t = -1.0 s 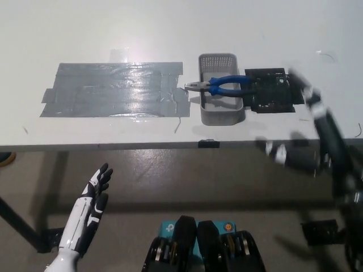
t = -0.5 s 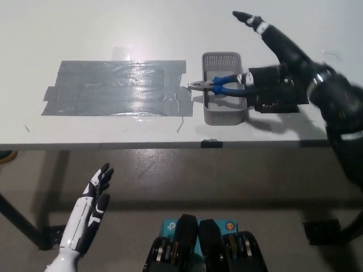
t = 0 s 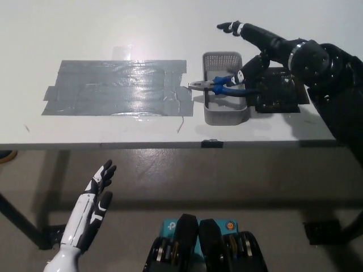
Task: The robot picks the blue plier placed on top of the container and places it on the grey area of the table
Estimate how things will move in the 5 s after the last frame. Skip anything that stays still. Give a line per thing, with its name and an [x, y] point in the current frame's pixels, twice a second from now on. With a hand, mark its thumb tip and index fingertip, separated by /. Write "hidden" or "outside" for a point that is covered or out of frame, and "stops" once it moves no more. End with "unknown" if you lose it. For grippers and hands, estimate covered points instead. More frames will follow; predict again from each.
left robot hand: [109, 192]/[111, 160] [113, 193]/[114, 160] [116, 192]/[116, 159] [121, 193]/[119, 158] [121, 193]/[121, 159] [122, 194]/[123, 159] [124, 194]/[123, 158] [124, 193]/[124, 157] [123, 192]/[124, 155] [125, 189]/[126, 152] [126, 188]/[127, 150]
right robot hand: [227, 84]/[217, 27] [235, 107]/[216, 56] [232, 102]/[212, 53] [228, 103]/[209, 56] [228, 96]/[213, 50] [223, 92]/[210, 45] [227, 97]/[213, 51] [220, 105]/[208, 60] [221, 107]/[209, 61] [221, 107]/[209, 62] [222, 103]/[211, 63]

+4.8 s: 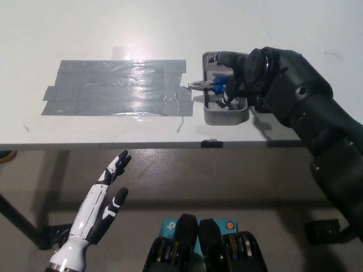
blue-handled pliers: [223, 86] [230, 81] [243, 64] [251, 54] hidden [166, 50] [142, 78] [125, 97] stops
left robot hand: [125, 189]/[126, 151] [126, 186]/[127, 148] [127, 181]/[128, 142] [128, 176]/[130, 137] [128, 175]/[130, 136] [130, 176]/[132, 137] [134, 177]/[133, 138] [138, 177]/[136, 137] [134, 177]/[134, 139] [132, 181]/[133, 147] [130, 181]/[132, 150]
right robot hand: [222, 107]/[209, 61] [221, 97]/[214, 66] [231, 78]/[227, 52] [233, 43]/[232, 26] [198, 20]/[198, 10] [147, 51]/[142, 37] [129, 80]/[121, 58] [132, 96]/[124, 39] [113, 3]/[128, 0] [199, 54]/[229, 0] [273, 155]/[301, 90]

